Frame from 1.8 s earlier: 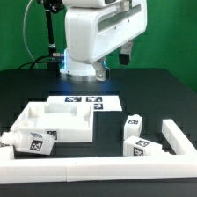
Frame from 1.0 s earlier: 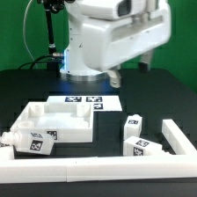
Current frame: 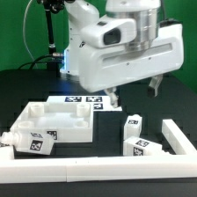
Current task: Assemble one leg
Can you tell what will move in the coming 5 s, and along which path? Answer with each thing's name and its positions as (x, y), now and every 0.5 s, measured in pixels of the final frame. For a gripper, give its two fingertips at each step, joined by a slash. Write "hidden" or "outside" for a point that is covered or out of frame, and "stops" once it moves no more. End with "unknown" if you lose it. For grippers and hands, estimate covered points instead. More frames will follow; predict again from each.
white table leg with tags: (133, 128) (133, 128) (133, 128) (133, 128) (133, 128) (134, 128) (133, 128) (130, 127) (123, 119) (129, 106) (136, 106)
gripper: (123, 102)/(151, 93) (113, 107)/(143, 97) (108, 116)/(138, 107) (107, 122)/(136, 113) (110, 129)/(138, 119) (116, 133)/(144, 124) (118, 135)/(146, 126) (124, 134)/(141, 127) (121, 127)/(133, 123) (128, 111)/(139, 107) (137, 111)/(147, 108)

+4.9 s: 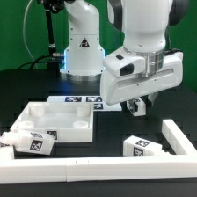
white table leg with tags: (146, 150) (146, 150) (146, 150) (146, 150) (146, 150) (146, 150) (146, 149) (139, 133) (127, 110) (127, 110) (112, 101)
gripper: (136, 110)/(146, 107) (136, 111)/(149, 107) (125, 118)/(149, 108) (126, 123)/(150, 111) (120, 136)/(144, 123) (121, 148)/(145, 134) (122, 149)/(143, 137) (117, 140)/(126, 134) (108, 107)/(117, 103) (109, 106)/(117, 103) (97, 92)/(105, 90)

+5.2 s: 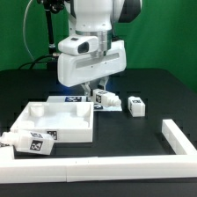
white table leg with tags: (106, 98) (105, 103) (104, 106) stops
white square tabletop: (55, 122) (55, 122) (54, 123) (54, 123) (54, 123) (54, 123) (54, 123) (53, 122) (51, 120) (51, 113) (55, 108)
gripper: (92, 95)/(100, 92) (87, 102)/(95, 99) (88, 103)/(99, 99) (77, 91)/(95, 85) (67, 92)/(83, 85) (61, 98)/(74, 89) (49, 112)/(61, 103) (51, 111)/(59, 104) (56, 108)/(57, 107) (57, 100)/(58, 99) (58, 93)/(58, 92)

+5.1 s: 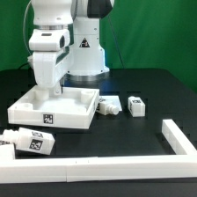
white square tabletop: (56, 107) (75, 94) (83, 102) (102, 117) (117, 128) (126, 135) (127, 139) (134, 141) (134, 143) stops
gripper: (58, 93)/(58, 93) (73, 84)/(74, 83) (77, 88)/(77, 88) (95, 106)/(95, 106) (113, 119)/(112, 118) (110, 120)/(110, 119) (110, 124)/(110, 123) (117, 126)/(117, 125) (117, 127)/(116, 124) (119, 129)/(118, 119) (133, 113)/(140, 105)

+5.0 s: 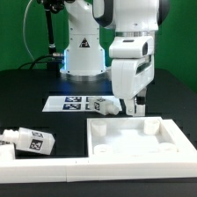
white table leg with tags: (136, 106) (136, 106) (136, 106) (136, 106) (136, 106) (136, 106) (136, 106) (136, 106) (137, 107) (139, 90) (143, 86)
gripper: (133, 113)/(140, 105) (125, 114)/(141, 106) (130, 105)/(157, 101) (129, 105)/(157, 101) (126, 102)/(154, 101) (130, 101)/(157, 99) (131, 103)/(158, 100) (129, 107)/(154, 105) (131, 109)/(151, 107) (138, 100)/(150, 98) (139, 84)/(151, 81)

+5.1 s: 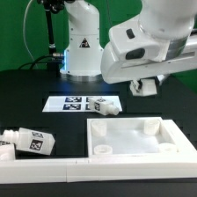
white table leg with tags: (143, 87) (149, 95) (152, 102) (153, 109) (169, 116) (172, 121) (168, 126) (171, 130) stops
gripper: (141, 87)/(154, 84) (148, 88)/(162, 85) (150, 94)/(165, 91) (147, 93)/(163, 92) (162, 100)/(177, 99) (166, 106)/(181, 105) (161, 113)/(176, 111) (165, 115)/(180, 114) (158, 116)/(186, 113) (157, 111)/(190, 106) (160, 124)/(193, 117)

